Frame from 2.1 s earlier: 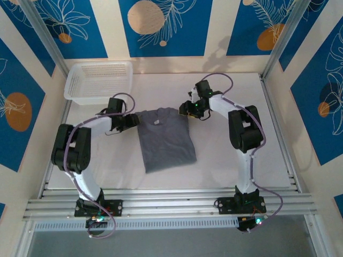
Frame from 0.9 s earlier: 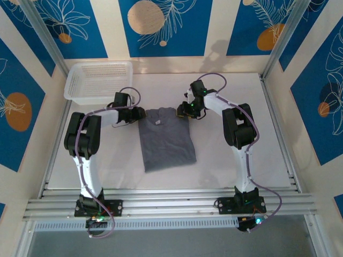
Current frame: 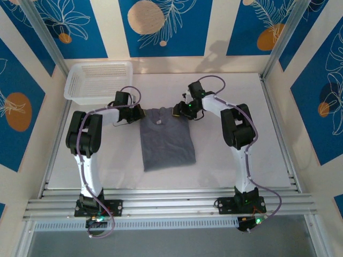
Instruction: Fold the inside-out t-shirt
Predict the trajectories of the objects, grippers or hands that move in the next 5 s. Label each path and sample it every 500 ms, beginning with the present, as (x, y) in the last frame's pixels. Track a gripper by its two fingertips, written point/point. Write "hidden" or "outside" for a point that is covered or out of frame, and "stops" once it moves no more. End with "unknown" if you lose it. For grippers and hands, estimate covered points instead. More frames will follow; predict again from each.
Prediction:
grey t-shirt: (167, 139) (166, 139) (166, 93) (170, 126) (172, 134) (177, 130) (177, 133) (178, 132) (187, 131) (206, 130) (228, 130)
robot's left gripper: (145, 115)/(145, 115) (145, 115)/(146, 115) (139, 75)/(139, 75) (145, 135)/(145, 135) (150, 127)/(150, 127) (155, 121)/(156, 121) (147, 111)/(151, 111) (156, 140)/(158, 140) (156, 136)/(160, 135) (216, 130)/(223, 130) (176, 115)/(192, 116)
robot's right gripper: (174, 115)/(181, 117) (170, 118)/(171, 118) (179, 78)/(180, 78) (186, 141)/(186, 141) (190, 133)/(190, 133) (198, 130)/(200, 131) (194, 117)/(202, 118) (189, 134)/(195, 136) (200, 126)/(207, 130) (227, 131)/(232, 139) (228, 136)/(232, 144)

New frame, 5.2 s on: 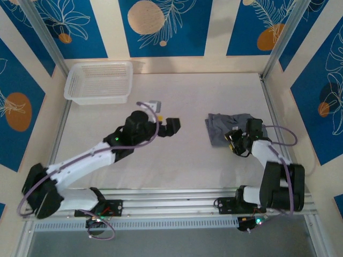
grey t-shirt: (236, 130) (239, 113) (242, 100) (240, 97) (240, 97) (240, 94) (240, 91) stops
robot's left gripper: (163, 118)/(179, 120) (142, 133)/(160, 134) (137, 132)/(155, 132) (136, 132)/(154, 132) (136, 132)/(154, 132) (128, 130)/(146, 130) (126, 130)/(144, 129) (111, 133)/(131, 131) (91, 137)/(113, 134) (89, 136)/(110, 134) (96, 126)/(114, 125)
robot's right gripper: (227, 137)/(230, 144) (232, 121)/(232, 122) (233, 107)/(233, 108) (230, 100)/(235, 103) (245, 105)/(248, 109) (243, 100)/(246, 103) (240, 91)/(244, 94) (233, 75)/(238, 78) (217, 104)/(231, 105) (219, 140)/(237, 140) (219, 122)/(237, 123)

